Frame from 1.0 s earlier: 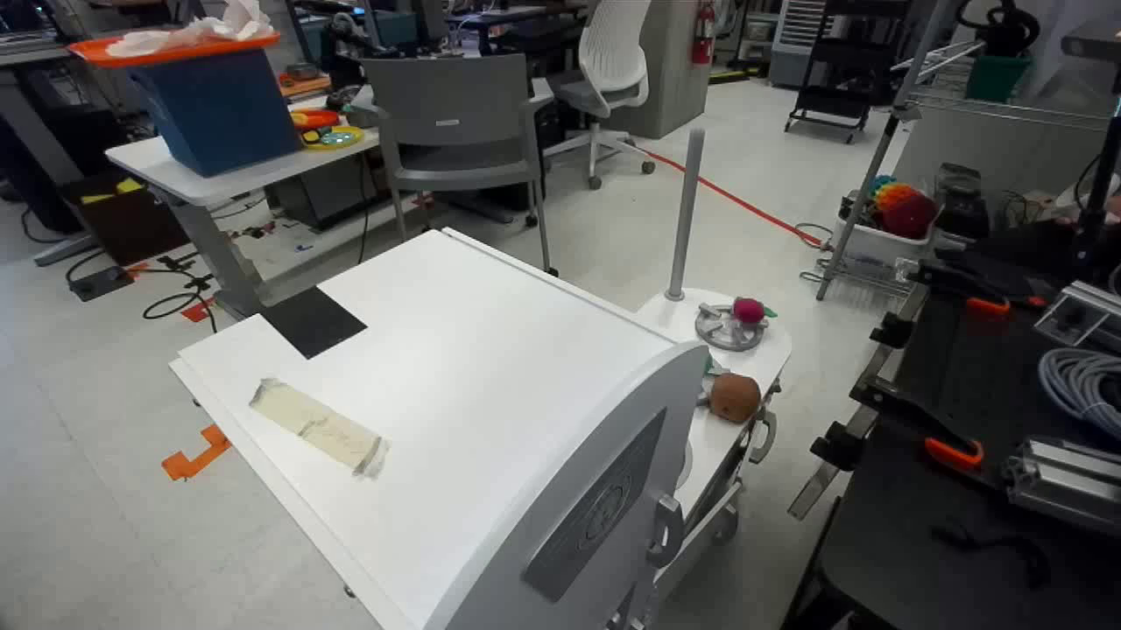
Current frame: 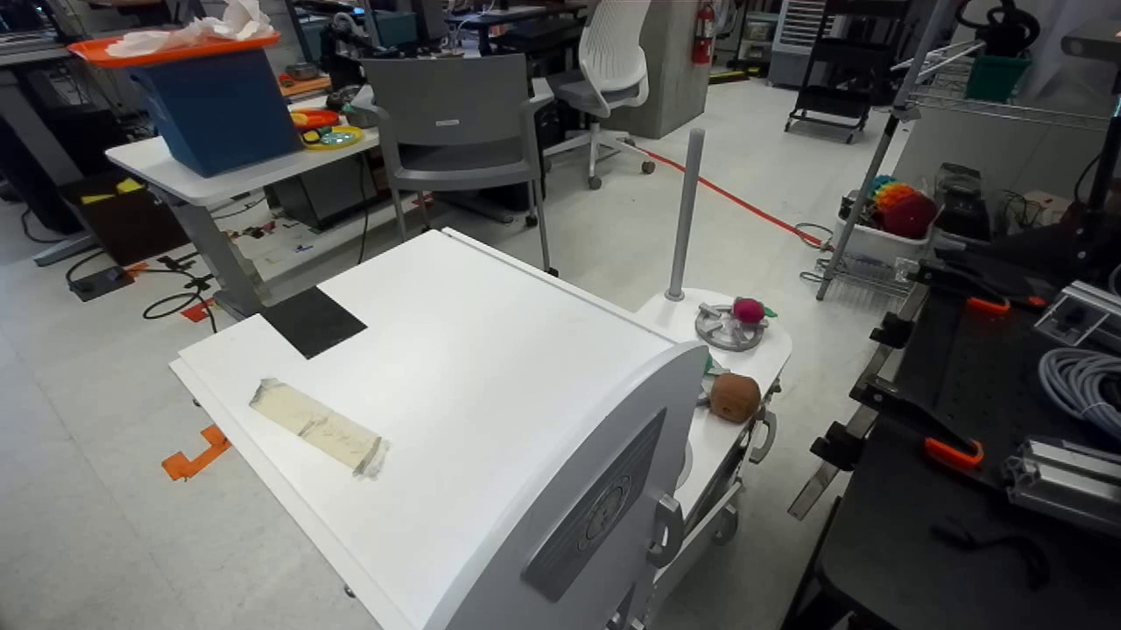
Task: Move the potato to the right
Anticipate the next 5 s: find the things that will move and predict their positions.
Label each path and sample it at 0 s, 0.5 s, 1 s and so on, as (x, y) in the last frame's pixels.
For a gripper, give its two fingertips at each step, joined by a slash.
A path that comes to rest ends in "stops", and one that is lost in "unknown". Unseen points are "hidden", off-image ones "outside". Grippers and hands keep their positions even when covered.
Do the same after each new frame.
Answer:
brown plush potato: (734, 397) (734, 397) (734, 397) (734, 397) (734, 397) (734, 397) (734, 397) (734, 398) (739, 398) (749, 385) (747, 367)
gripper: outside outside (986, 24)/(935, 57) (832, 184)/(789, 203) (749, 273)/(721, 297) (736, 338)/(714, 367) (751, 364)/(731, 395) (745, 378)/(727, 407) (737, 394)/(728, 406) (752, 377)/(744, 383) (760, 325)/(751, 329)

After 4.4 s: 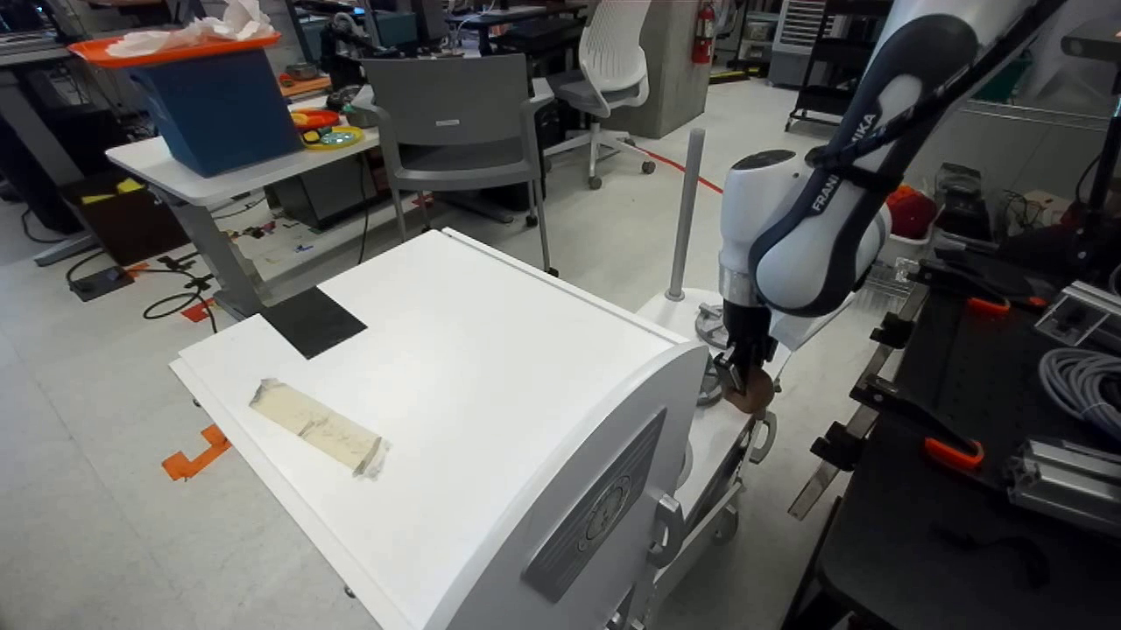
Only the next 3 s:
brown plush potato: (750, 389) (748, 371) (746, 353) (744, 344) (743, 353) stops
gripper: (749, 386)/(741, 393) (757, 333)/(748, 338) (757, 318)/(748, 321) (747, 351)/(737, 355) (750, 351)/(735, 358) (763, 348)/(725, 366) (790, 345)/(744, 367)

